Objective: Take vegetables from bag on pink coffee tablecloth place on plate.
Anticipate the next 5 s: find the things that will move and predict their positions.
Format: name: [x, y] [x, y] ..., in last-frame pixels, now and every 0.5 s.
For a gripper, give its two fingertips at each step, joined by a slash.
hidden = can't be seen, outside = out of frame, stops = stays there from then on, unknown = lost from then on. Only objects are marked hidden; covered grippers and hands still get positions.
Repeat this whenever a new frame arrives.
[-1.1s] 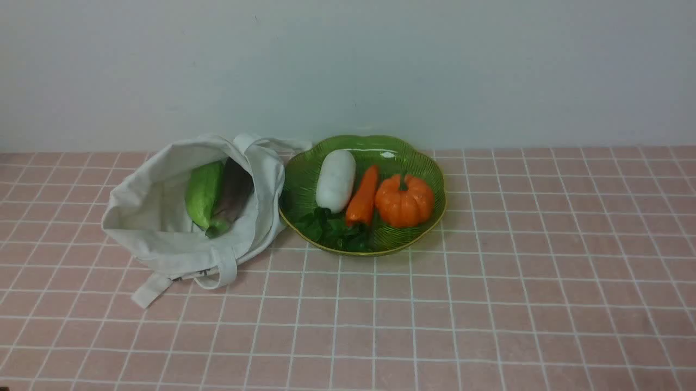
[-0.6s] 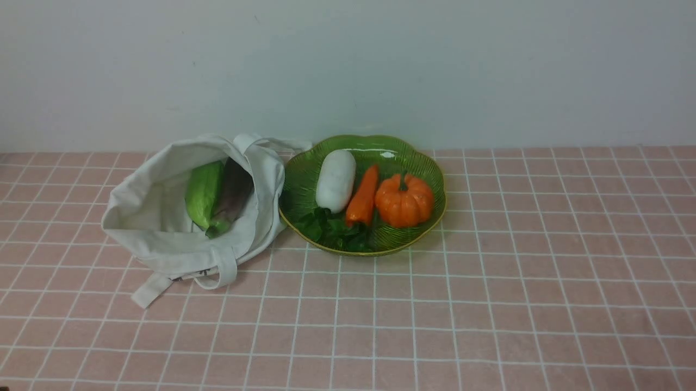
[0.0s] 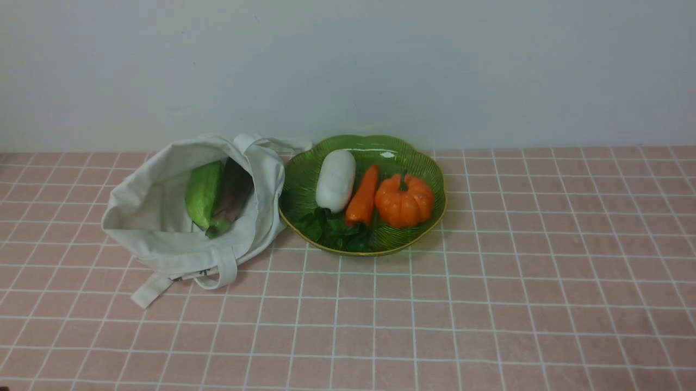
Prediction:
green gourd: [203, 193] [203, 193] [203, 193] [203, 193] [203, 193] [203, 194] [203, 196] [231, 198] [282, 200] [333, 202] [362, 190]
purple eggplant: [229, 198] [229, 198] [229, 198] [229, 198] [229, 198] [229, 198] [229, 198] [227, 200] [222, 204] [218, 208] [215, 210]
white cloth bag: [195, 212] [195, 212] [195, 212] [195, 212] [195, 212] [194, 212] [193, 212] [191, 214] [187, 217] [183, 221] [182, 223]
robot's left gripper: outside outside [78, 390]/[78, 390] [79, 280]/[79, 280] [168, 234]/[168, 234] [197, 213]/[203, 213] [185, 183]/[210, 184] [192, 195]/[215, 195] [154, 210]/[182, 211] [273, 201]/[300, 201] [354, 157]/[378, 159]

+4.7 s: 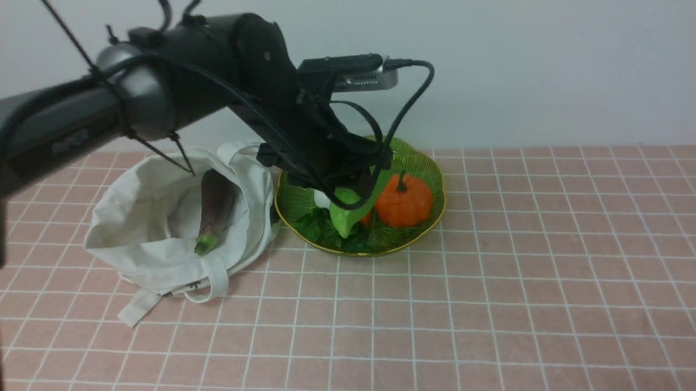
green gourd: [357, 203] [366, 179] [368, 174] stops
robot's left gripper: [343, 188]/[369, 189] [353, 160]/[376, 161] [326, 154]/[367, 157] [282, 17]/[282, 17] [262, 277]/[262, 277] [198, 349]/[198, 349] [179, 328]/[179, 328] [56, 377]/[56, 377] outside stops

